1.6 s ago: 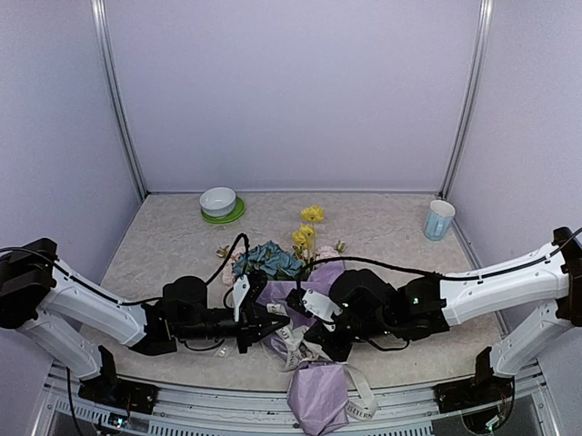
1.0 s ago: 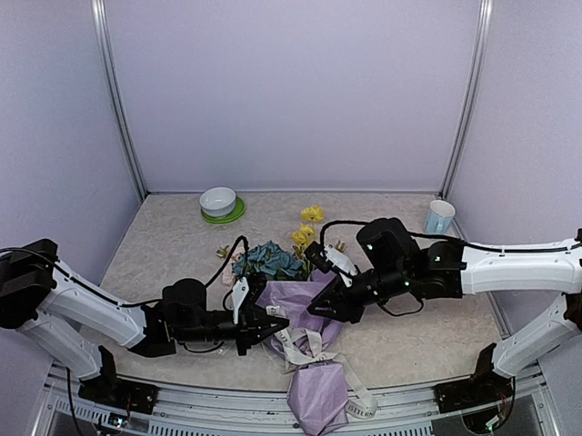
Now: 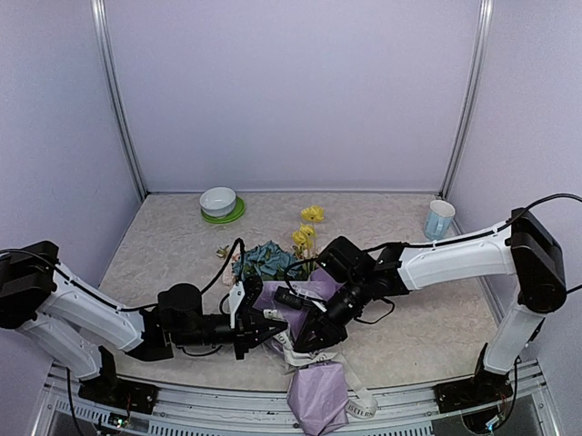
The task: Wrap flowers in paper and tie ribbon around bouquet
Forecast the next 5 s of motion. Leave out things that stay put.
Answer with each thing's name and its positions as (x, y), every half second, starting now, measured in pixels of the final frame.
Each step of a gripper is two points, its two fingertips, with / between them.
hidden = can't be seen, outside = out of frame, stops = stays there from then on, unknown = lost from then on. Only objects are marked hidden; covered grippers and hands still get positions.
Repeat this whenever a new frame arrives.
robot's left gripper: (286, 324)/(286, 325) (285, 322)/(285, 323) (285, 323)/(286, 323) (286, 324)/(286, 324) (285, 323)/(285, 324) (258, 307)/(272, 320) (255, 302)/(270, 318) (301, 351)/(307, 373) (295, 348)/(300, 374) (289, 349)/(291, 371) (295, 359)/(295, 359)
robot's right gripper: (297, 352)/(297, 348) (299, 355)/(299, 347) (303, 349)/(304, 341) (300, 356)/(299, 349) (310, 358)/(310, 345) (310, 355)/(310, 355) (309, 352)/(309, 352) (305, 343)/(306, 343) stops

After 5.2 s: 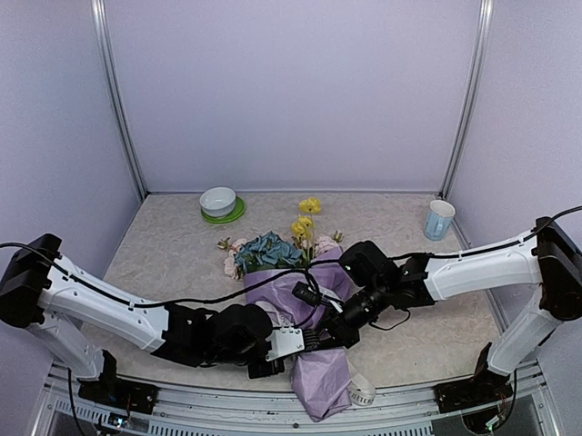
robot's left gripper: (294, 350)/(294, 351) (291, 330)/(295, 351) (291, 336)/(293, 348) (295, 332)/(296, 334) (297, 334)/(297, 336) (297, 337)/(298, 339) (295, 335)/(296, 337) (294, 336)/(294, 338) (290, 332)/(291, 336) (284, 320)/(290, 337) (295, 333)/(299, 351)
robot's right gripper: (307, 347)/(308, 347) (308, 347)/(308, 347) (308, 346)/(308, 346) (308, 326)/(311, 317) (319, 317)/(319, 316) (318, 337)/(319, 335) (303, 341)/(303, 338) (304, 350)/(304, 342) (306, 344)/(306, 344) (306, 334)/(306, 333) (308, 331)/(308, 331)

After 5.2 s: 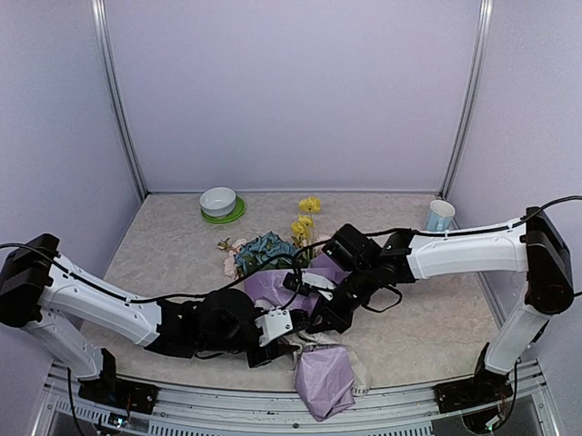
robot's left gripper: (292, 328)/(298, 347) (301, 335)/(304, 346) (296, 317)/(301, 334) (296, 314)/(302, 335) (309, 328)/(309, 329) (301, 328)/(301, 328) (297, 337)/(297, 338) (295, 342)/(295, 344) (294, 343)/(295, 344) (293, 345)/(293, 346) (292, 343)/(293, 349)
robot's right gripper: (308, 330)/(308, 330) (306, 329)/(308, 325) (311, 320)/(313, 317) (313, 324)/(314, 321) (314, 329)/(315, 327) (308, 339)/(307, 335) (300, 348)/(299, 342) (305, 353)/(304, 348) (303, 342)/(303, 342) (300, 330)/(300, 330) (302, 325)/(302, 325)

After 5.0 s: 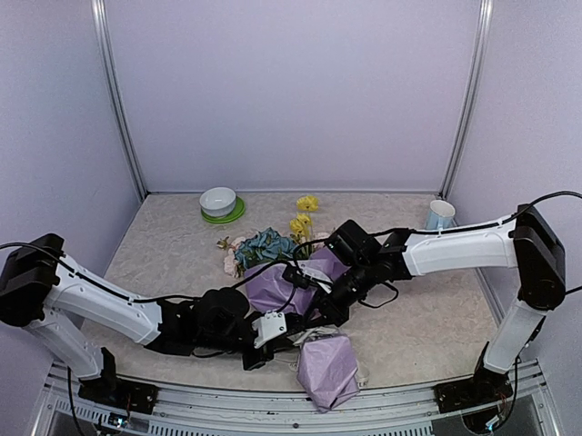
cream printed ribbon: (317, 340) (314, 338) (314, 338) (315, 339) (315, 340) (315, 340) (314, 339) (311, 336) (306, 333) stops
robot's left gripper: (292, 345)/(293, 347) (294, 312)/(298, 338) (291, 319)/(296, 332) (302, 326)/(302, 329) (303, 321)/(304, 325) (305, 322)/(305, 323) (305, 322)/(305, 322) (291, 301)/(300, 324) (254, 310)/(275, 338) (265, 328)/(269, 333) (269, 323)/(269, 324)
robot's right gripper: (302, 325)/(302, 325) (301, 325)/(301, 324) (304, 325)/(304, 324) (304, 325)/(304, 324) (314, 333)/(315, 327) (311, 319)/(313, 312) (308, 329)/(308, 326) (309, 320)/(309, 320) (313, 322)/(313, 322) (308, 320)/(310, 317) (306, 317)/(306, 317)

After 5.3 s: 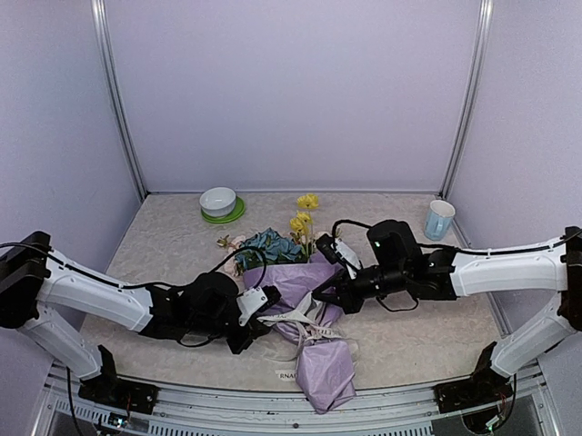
flower bouquet in purple paper: (296, 297) (296, 297) (291, 290) (284, 287) (281, 287) (277, 286) (276, 286) (275, 286) (274, 285) (285, 282) (298, 278)
cream printed ribbon: (305, 328) (308, 333) (301, 330) (295, 329) (289, 330) (283, 331) (281, 331) (279, 331) (277, 331) (290, 324) (305, 316)
robot's left gripper: (268, 329)/(268, 330) (258, 339)/(258, 340) (241, 336)/(241, 336) (231, 332)/(232, 332) (224, 328)/(234, 330) (203, 296)/(230, 304) (225, 319)/(251, 337) (181, 271)/(209, 266) (202, 296)/(219, 291) (254, 288)/(271, 286) (184, 254)/(214, 245)
robot's right gripper: (314, 295)/(314, 295) (373, 311)/(373, 311) (388, 321)/(388, 321) (394, 320)/(394, 320) (390, 319)/(391, 319) (359, 303)/(372, 300) (331, 325)/(343, 318) (328, 315)/(341, 307) (324, 301)/(338, 295) (336, 276)/(351, 273) (397, 238)/(422, 236)

